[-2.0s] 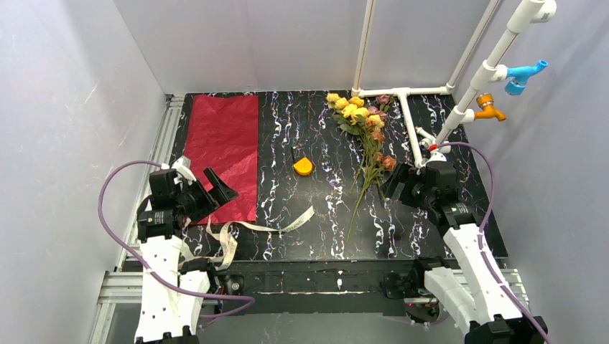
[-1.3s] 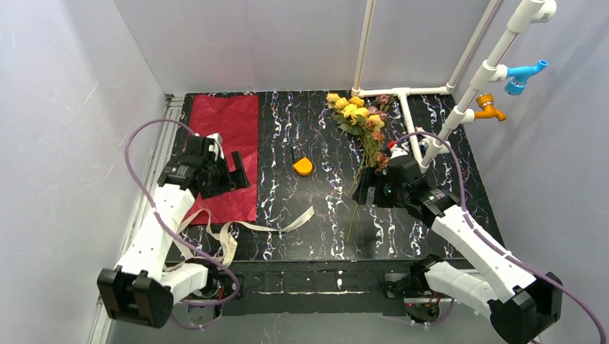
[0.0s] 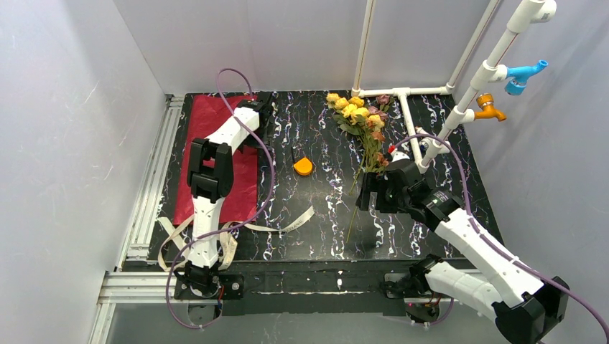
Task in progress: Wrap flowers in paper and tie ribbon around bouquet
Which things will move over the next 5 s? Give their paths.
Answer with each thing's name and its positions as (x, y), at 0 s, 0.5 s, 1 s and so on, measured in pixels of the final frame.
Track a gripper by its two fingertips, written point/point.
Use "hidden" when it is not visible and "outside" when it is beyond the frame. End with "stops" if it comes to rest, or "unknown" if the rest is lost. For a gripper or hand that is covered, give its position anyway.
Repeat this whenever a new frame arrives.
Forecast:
left gripper: (268, 136)/(254, 141) (267, 139)/(250, 142) (266, 137)/(252, 140) (268, 129)/(252, 131) (274, 133)/(257, 134) (278, 146)/(261, 146) (266, 148)/(250, 151) (265, 151)/(245, 153) (269, 162)/(248, 164) (266, 174)/(244, 177) (260, 182)/(236, 189)
right gripper: (358, 207)/(377, 211) (358, 210)/(377, 213) (359, 210)/(378, 213) (347, 202)/(367, 206) (335, 197)/(357, 201) (337, 200)/(359, 203) (339, 201)/(361, 204) (340, 204)/(363, 207) (341, 207)/(364, 209) stops

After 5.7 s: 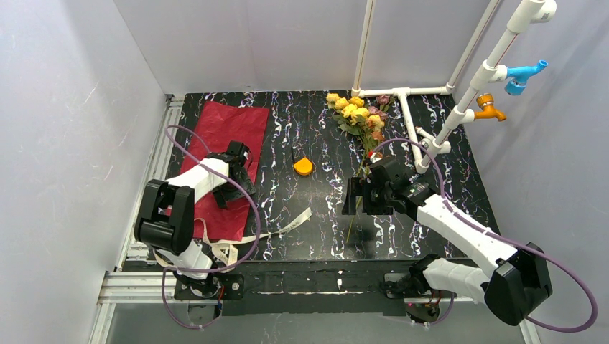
red-brown wrapping paper: (220, 169) (233, 169) (258, 167) (258, 167) (257, 168) (257, 168) (258, 166) (267, 164) (277, 163) (279, 169) (278, 172)
left gripper: (251, 195)/(225, 207) (262, 197)/(234, 208) (290, 199)/(258, 205) (291, 212)/(266, 211) (285, 220)/(262, 219) (280, 220)/(264, 220) (281, 211)/(269, 212) (286, 195)/(281, 197) (293, 193)/(290, 196) (294, 197)/(291, 200) (294, 198)/(291, 201)
right gripper: (343, 213)/(365, 214) (344, 215)/(366, 215) (345, 216)/(366, 215) (345, 216)/(366, 215) (346, 216)/(367, 216) (346, 217)/(367, 216) (339, 211)/(362, 212) (321, 192)/(344, 197) (306, 166)/(326, 176) (301, 160)/(319, 173) (303, 166)/(313, 175)

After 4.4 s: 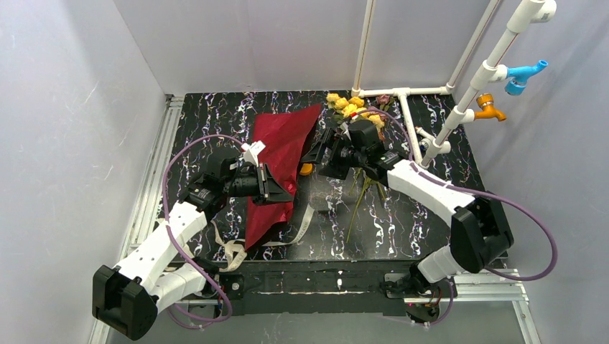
red-brown wrapping paper: (279, 169) (278, 171) (282, 173) (286, 169) (272, 164) (266, 164) (266, 168) (265, 170) stops
orange flower stem: (372, 173) (372, 173) (372, 173) (372, 173) (372, 173) (372, 173) (372, 173) (372, 173) (371, 173) (372, 155) (347, 112)
left gripper: (294, 197)/(291, 200) (294, 198)/(291, 201) (284, 197)/(281, 201) (249, 200)/(246, 204) (232, 226)/(229, 230) (240, 241)/(235, 245) (248, 241)/(239, 253) (251, 221)/(232, 242) (238, 215)/(225, 232) (234, 212)/(225, 228) (239, 213)/(229, 229)
right gripper: (302, 161)/(320, 173) (302, 164)/(314, 174) (307, 164)/(311, 170) (315, 147)/(320, 151) (327, 138)/(332, 142) (324, 133)/(329, 135) (322, 130)/(335, 132) (355, 151)/(372, 157) (354, 178)/(372, 182) (362, 182)/(375, 185) (349, 150)/(355, 151)

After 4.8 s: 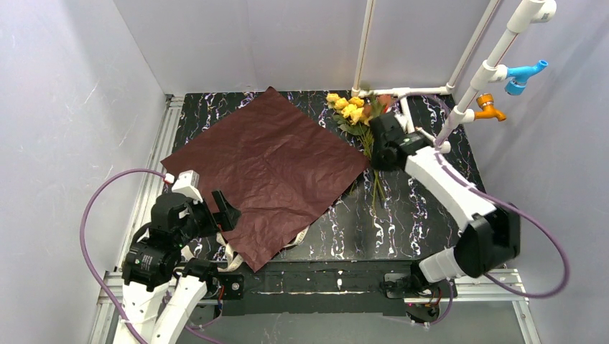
orange flower stem: (374, 128) (305, 86) (276, 97) (262, 112) (260, 120) (260, 120) (260, 120) (260, 120) (259, 120) (256, 120) (251, 120)
yellow flower stem: (358, 124) (358, 124) (358, 124) (358, 124) (358, 124) (358, 124) (361, 124) (362, 103) (329, 70) (279, 113) (274, 113)
right gripper: (373, 166)/(379, 168) (311, 123)/(316, 125) (276, 130)/(280, 133) (264, 125)/(277, 132) (292, 131)/(310, 138) (338, 158)/(356, 162) (370, 176)/(382, 177) (371, 156)/(377, 157) (332, 137)/(337, 139) (279, 164)/(285, 166) (265, 161)/(279, 167)

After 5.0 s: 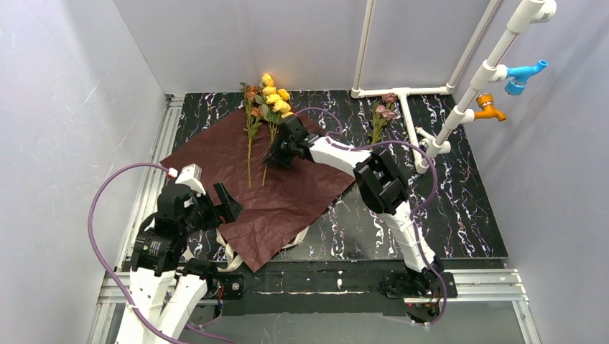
red-brown wrapping paper: (265, 173) (265, 173) (265, 173) (265, 173) (262, 172) (251, 173) (250, 173) (257, 172) stops
pink flower stem: (380, 124) (380, 124) (380, 124) (379, 124) (362, 93) (332, 65) (314, 43) (290, 72) (264, 113) stops
right gripper: (265, 162)/(278, 167) (287, 142)/(306, 150) (350, 139)/(369, 144) (366, 153)/(374, 154) (346, 129)/(352, 130) (319, 108)/(324, 110) (303, 84)/(308, 90) (282, 105)/(288, 110) (259, 145)/(265, 148) (254, 138)/(264, 143) (268, 141)/(282, 148)

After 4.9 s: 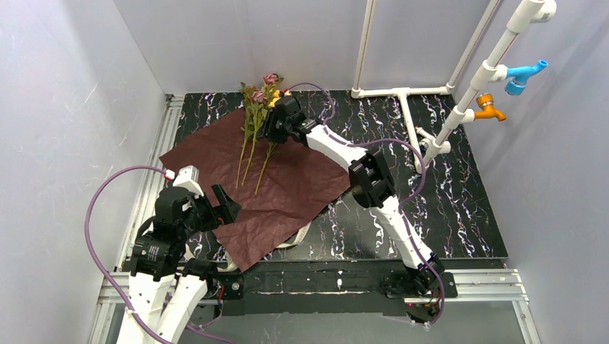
red-brown wrapping paper: (259, 173) (259, 173) (259, 173) (261, 173) (270, 175) (279, 177) (285, 177) (285, 174) (285, 171) (284, 168) (283, 164)
left gripper: (240, 207)/(231, 222) (240, 206)/(231, 221) (240, 205)/(231, 220) (241, 205)/(231, 219) (244, 207)/(232, 218) (248, 209)/(233, 217) (249, 209)/(233, 215) (247, 205)/(234, 214) (244, 202)/(234, 213) (244, 198)/(236, 212) (260, 198)/(246, 211)
right gripper: (259, 136)/(272, 143) (314, 167)/(327, 176) (348, 184)/(361, 194) (344, 176)/(354, 187) (348, 175)/(361, 186) (351, 173)/(368, 184) (348, 178)/(365, 189) (332, 196)/(345, 205) (316, 213)/(325, 220) (303, 226)/(309, 232) (307, 212)/(313, 218)

